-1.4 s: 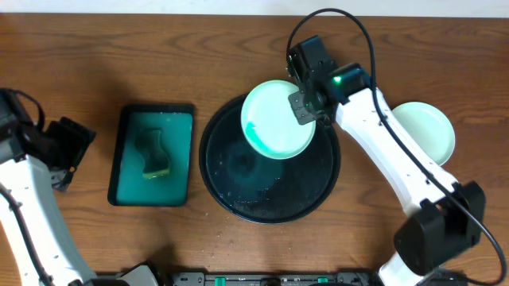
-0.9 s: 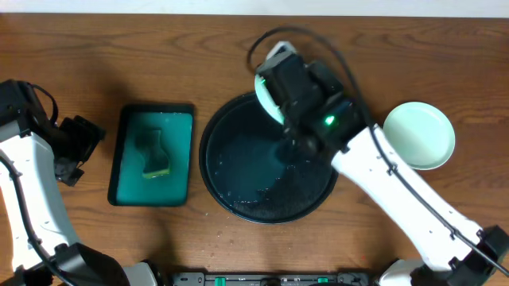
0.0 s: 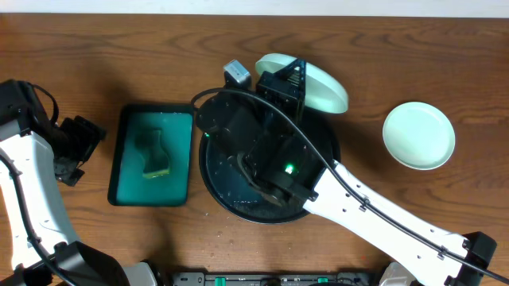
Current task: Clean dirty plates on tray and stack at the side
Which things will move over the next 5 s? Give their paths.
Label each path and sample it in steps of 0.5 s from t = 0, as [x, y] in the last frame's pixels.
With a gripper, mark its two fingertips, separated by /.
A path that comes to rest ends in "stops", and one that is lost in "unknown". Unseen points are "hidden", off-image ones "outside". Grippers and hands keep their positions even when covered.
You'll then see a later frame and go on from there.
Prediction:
pale green plate: [302, 83] [301, 84] [300, 85] [301, 80] [312, 52] [285, 111] [356, 104] [415, 103] [424, 128] [419, 135] [419, 135]
left gripper: [103, 133]/[73, 183] [103, 133]/[73, 183] [103, 133]/[73, 183] [103, 133]/[73, 183] [103, 133]/[73, 183] [103, 133]/[73, 183] [103, 133]/[73, 183] [103, 133]/[73, 183] [103, 133]/[73, 183] [112, 132]/[85, 179] [158, 124]/[143, 163]
right gripper: [294, 71]/[301, 61] [295, 73]/[302, 63] [295, 74]/[303, 64] [300, 70]/[308, 60] [321, 48]/[331, 36] [302, 118]/[309, 112] [381, 119]/[386, 113] [445, 125]/[448, 120] [453, 151]/[452, 143] [453, 159]/[443, 141] [418, 144]/[418, 127]

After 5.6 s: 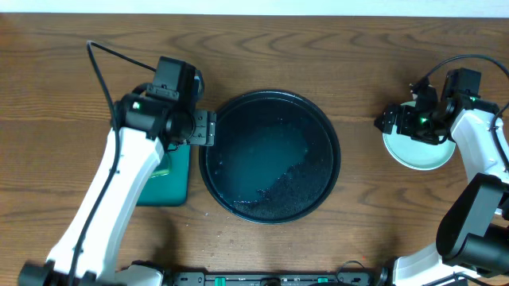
left gripper: [214, 114]/[212, 144] [172, 130]/[193, 153] [130, 146]/[173, 162] [105, 156]/[161, 167] [105, 156]/[161, 167] [105, 157]/[161, 168] [99, 159]/[146, 157] [110, 155]/[152, 153] [118, 154]/[157, 152] [119, 158]/[158, 155] [121, 162]/[159, 158]
right gripper: [377, 126]/[387, 110] [390, 137]/[393, 113] [404, 148]/[400, 116] [412, 154]/[404, 119] stops

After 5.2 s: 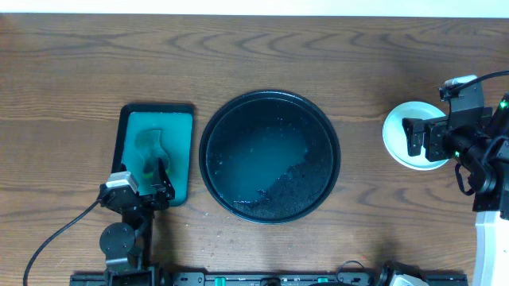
right gripper: [412, 155]/[403, 119] [401, 159]/[418, 127] [390, 163]/[433, 135] [379, 167]/[448, 142] [342, 176]/[395, 149] [335, 181]/[380, 153] [333, 187]/[372, 157] stops

